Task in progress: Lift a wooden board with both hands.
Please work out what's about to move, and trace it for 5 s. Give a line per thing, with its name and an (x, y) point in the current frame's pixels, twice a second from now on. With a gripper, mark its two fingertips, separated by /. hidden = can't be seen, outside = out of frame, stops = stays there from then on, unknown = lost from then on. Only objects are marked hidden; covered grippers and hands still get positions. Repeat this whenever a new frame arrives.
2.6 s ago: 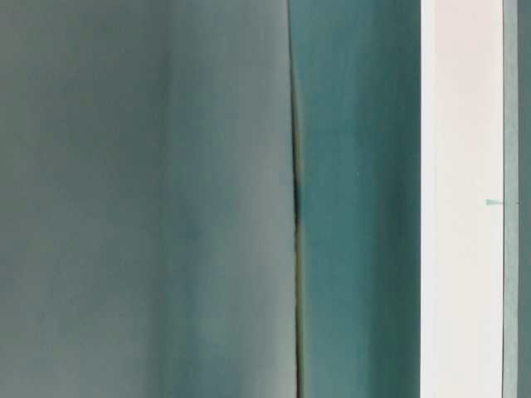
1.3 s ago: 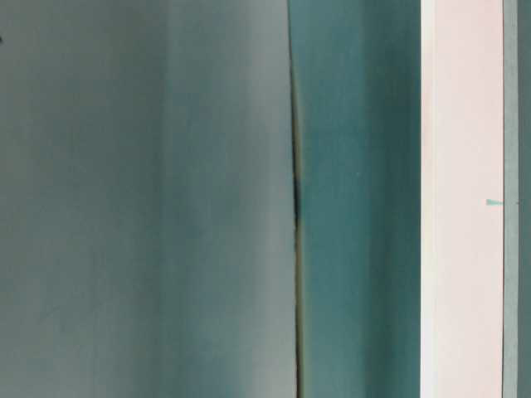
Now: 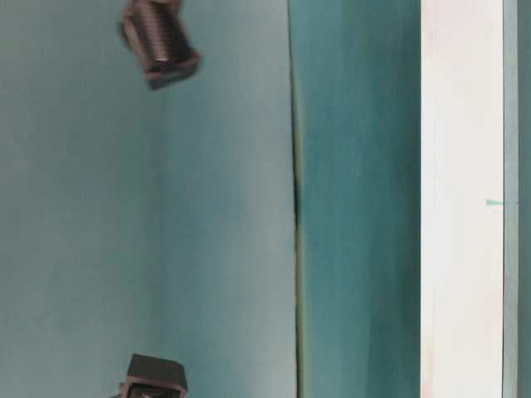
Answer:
white wooden board: (462, 201) (462, 201) (462, 201) (452, 201) (442, 200) (413, 200) (306, 200) (193, 193) (77, 188) hidden hidden

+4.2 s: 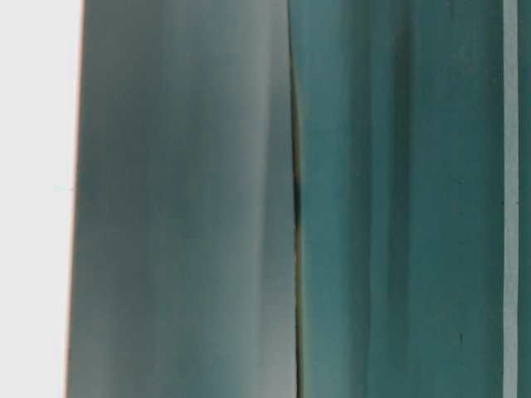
white wooden board: (31, 189) hidden hidden hidden hidden (2, 197) (108, 199) (237, 203) (334, 204) (401, 203) (440, 205)
right gripper: outside outside outside outside outside outside outside (270, 3)/(275, 0) (342, 8)/(349, 0) (409, 9)/(416, 0) (451, 10)/(458, 0)

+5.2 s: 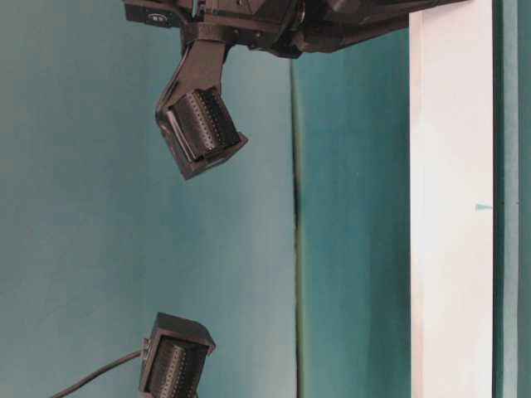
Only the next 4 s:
white wooden board: (451, 206) (457, 202) (460, 200) stops
right gripper: (464, 11)/(471, 0) (470, 8)/(477, 0) (474, 7)/(480, 0) (475, 8)/(481, 0) (472, 10)/(485, 0) (466, 16)/(493, 0) (458, 20)/(498, 0) (307, 36)/(342, 3) (142, 48)/(139, 13)

